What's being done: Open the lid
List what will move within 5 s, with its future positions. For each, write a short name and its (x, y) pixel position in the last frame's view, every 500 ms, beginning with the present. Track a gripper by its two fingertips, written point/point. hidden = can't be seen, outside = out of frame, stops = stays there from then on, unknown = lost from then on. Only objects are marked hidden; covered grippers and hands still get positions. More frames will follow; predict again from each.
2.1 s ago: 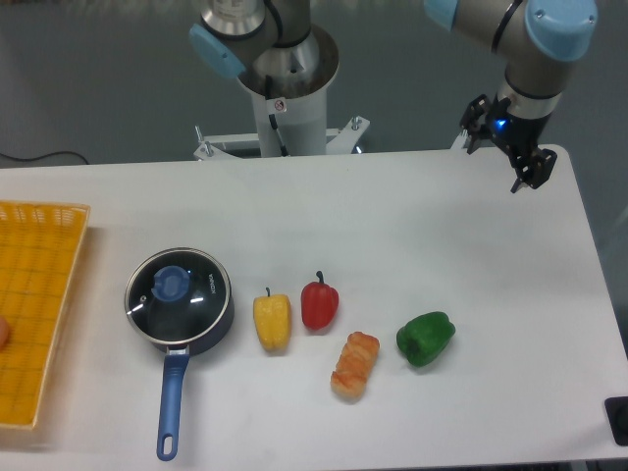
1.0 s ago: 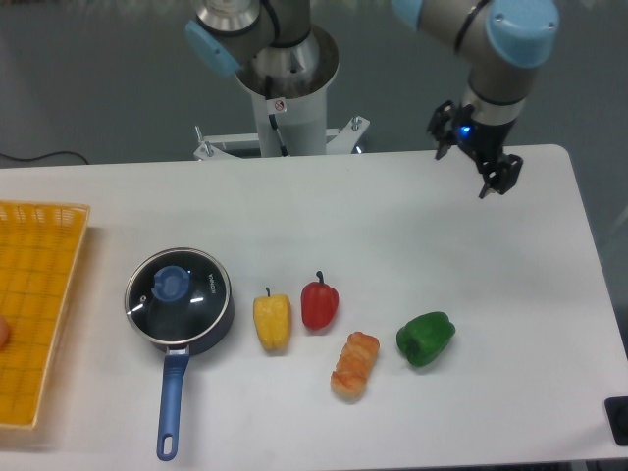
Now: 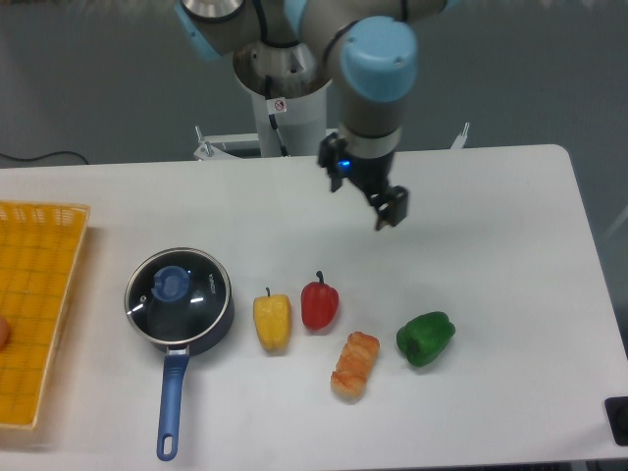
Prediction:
gripper: (377, 226)/(334, 192) (319, 254)/(286, 214) (256, 283)/(234, 238) (236, 286)/(220, 240) (215, 314)/(202, 266) (214, 316)/(201, 269) (200, 313)/(190, 265) (195, 311)/(186, 263) (191, 313)/(183, 265) (193, 304)/(184, 256) (191, 308)/(182, 260)

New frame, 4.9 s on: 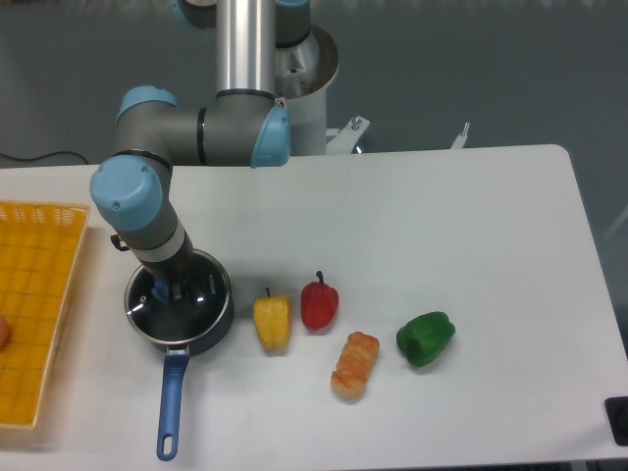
glass pot lid with blue knob: (178, 295) (178, 295) (178, 295) (178, 295) (177, 295) (177, 292) (185, 289) (194, 286) (218, 283) (249, 274) (282, 262)
gripper: (191, 307)/(182, 260) (184, 312)/(174, 264) (177, 316)/(166, 269) (177, 314)/(168, 273) (177, 310)/(169, 272) (178, 305)/(172, 278) (177, 303)/(171, 277) (187, 299)/(180, 273) (222, 295)/(212, 269) (258, 283)/(246, 258) (288, 273)/(275, 247)

